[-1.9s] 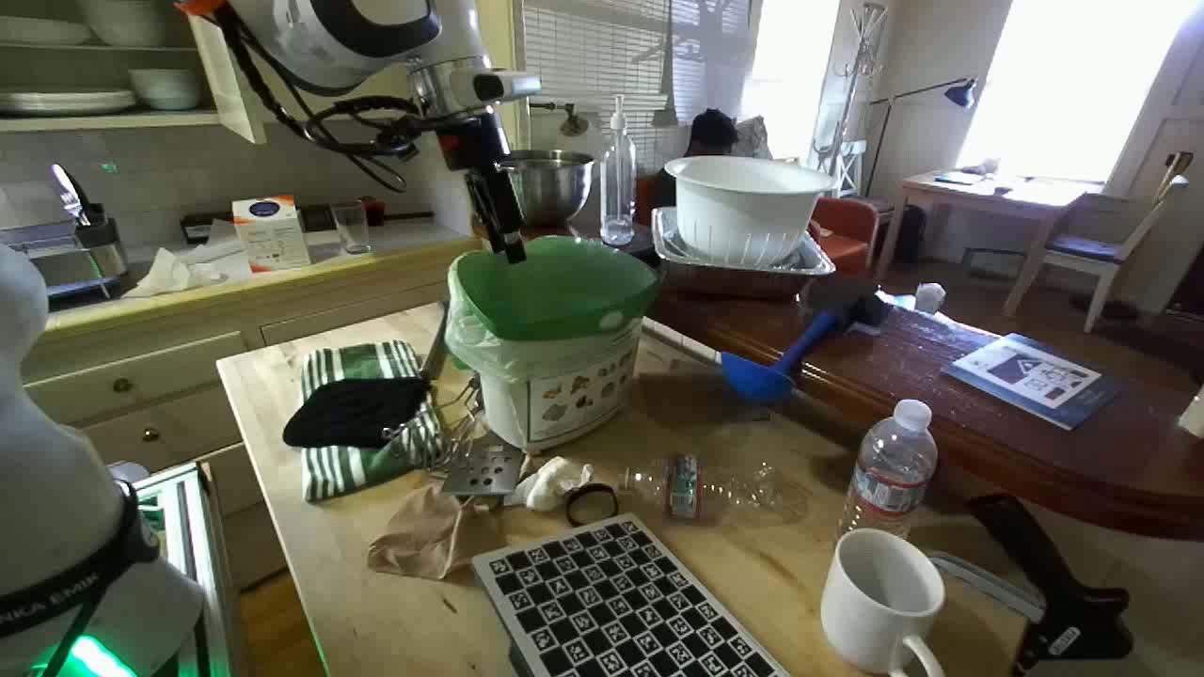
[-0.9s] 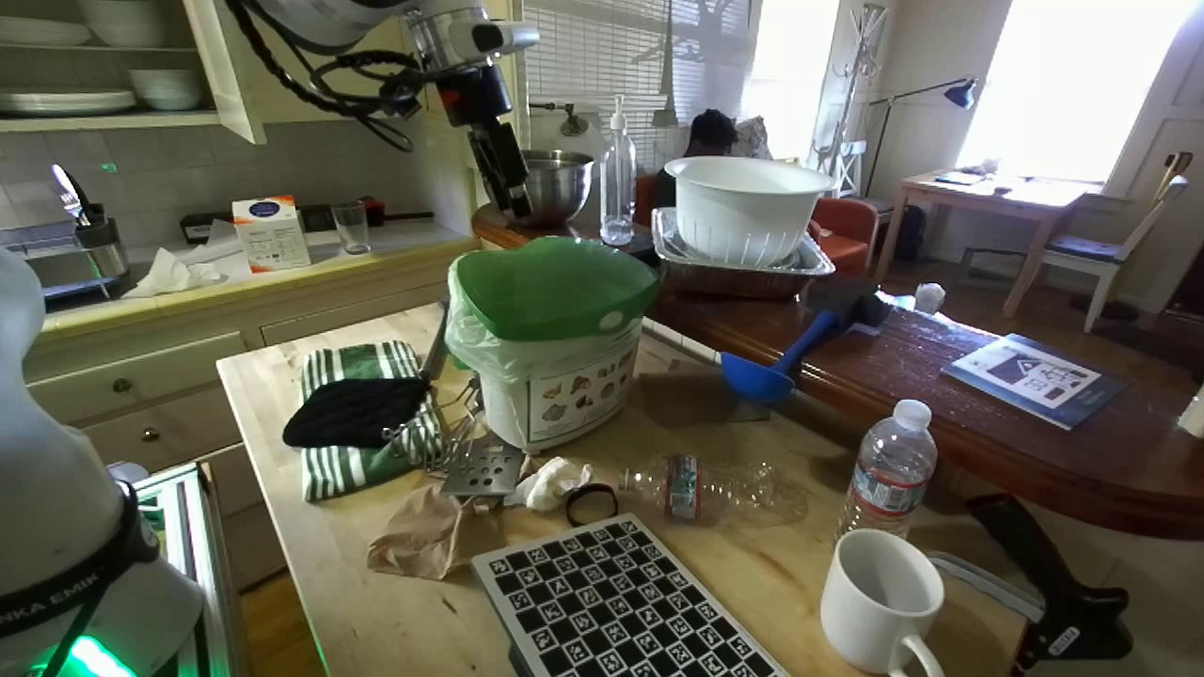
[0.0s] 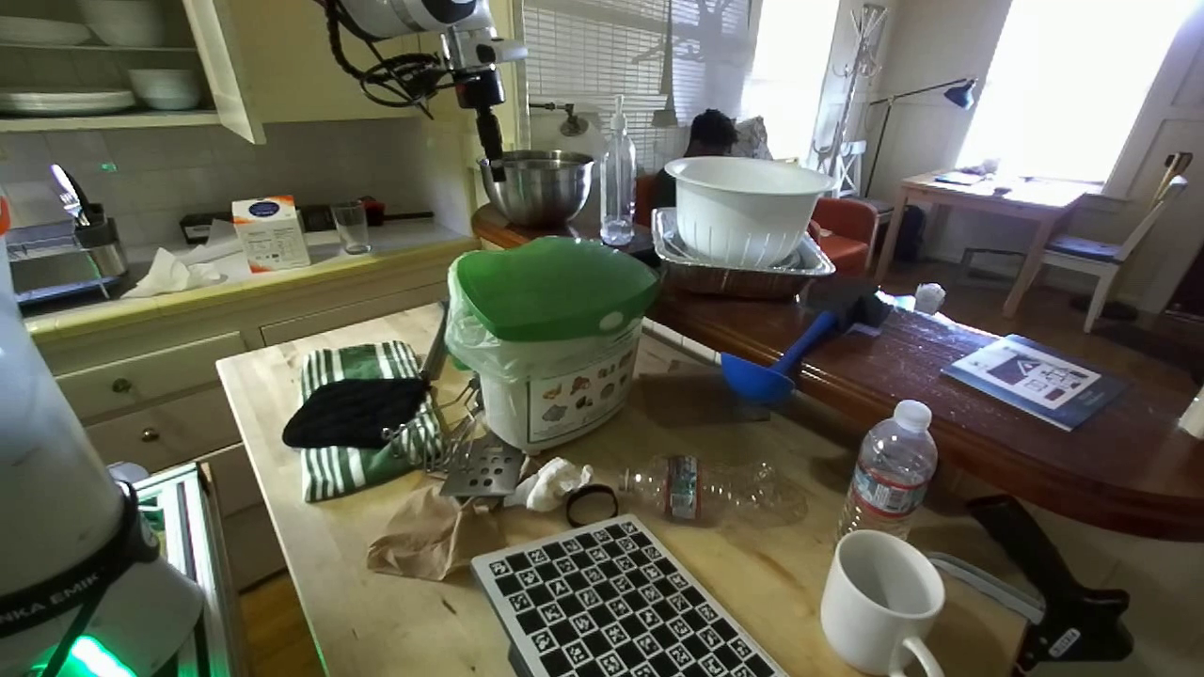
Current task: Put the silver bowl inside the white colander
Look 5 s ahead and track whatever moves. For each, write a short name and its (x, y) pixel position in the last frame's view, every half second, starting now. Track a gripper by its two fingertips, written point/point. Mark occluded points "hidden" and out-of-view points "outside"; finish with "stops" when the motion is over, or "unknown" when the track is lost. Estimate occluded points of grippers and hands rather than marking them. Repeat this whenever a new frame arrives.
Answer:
silver bowl: (538, 186) (538, 186) (538, 186) (538, 186) (538, 186) (534, 185) (530, 178) (534, 130) (551, 46) (595, 4) (650, 20)
gripper: (503, 181)/(500, 172) (511, 174)/(507, 163) (535, 152)/(528, 131) (536, 179)/(530, 156) (536, 191)/(532, 169) (537, 197)/(535, 189) (533, 193)/(533, 190) (540, 142)/(539, 139) (556, 39)/(555, 35) outside outside

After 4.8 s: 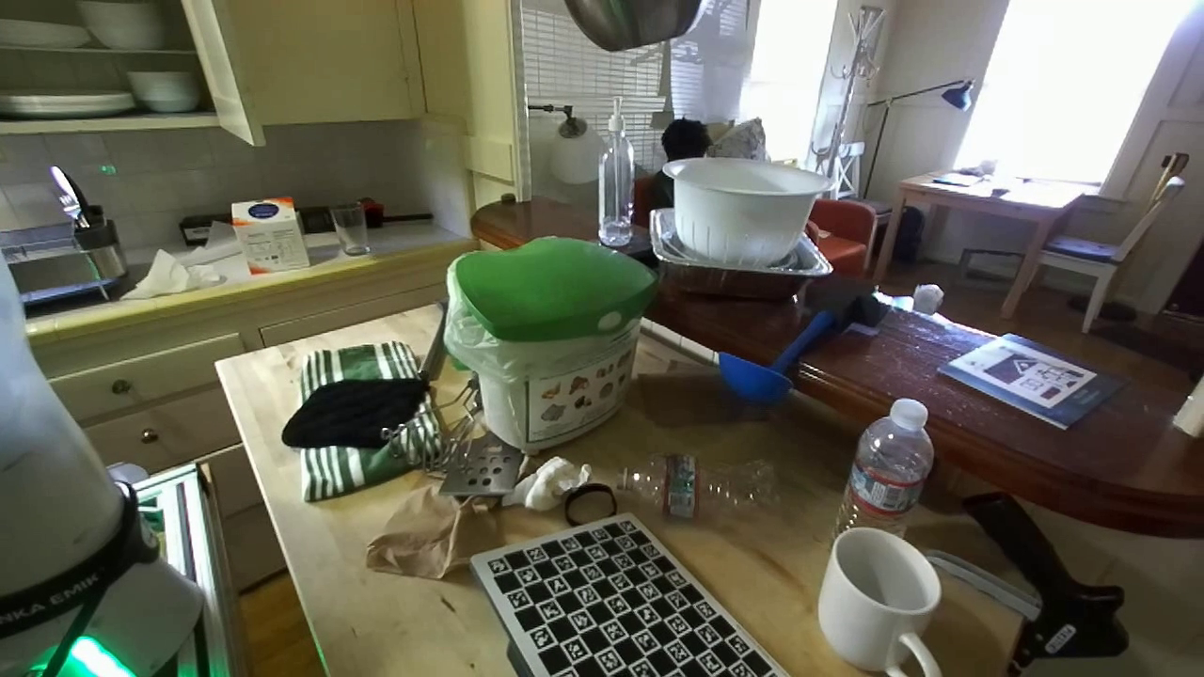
silver bowl: (632, 4) (676, 45) (719, 86) (753, 123) (748, 141) (747, 154) (750, 161) stops
gripper: outside (640, 28)/(641, 25) (714, 105)/(716, 101) (725, 127)/(729, 123) (722, 149)/(726, 144) (715, 173)/(719, 168) (719, 180)/(723, 175) (725, 172)/(734, 157) (709, 139)/(728, 104) (648, 48)/(662, 23) outside

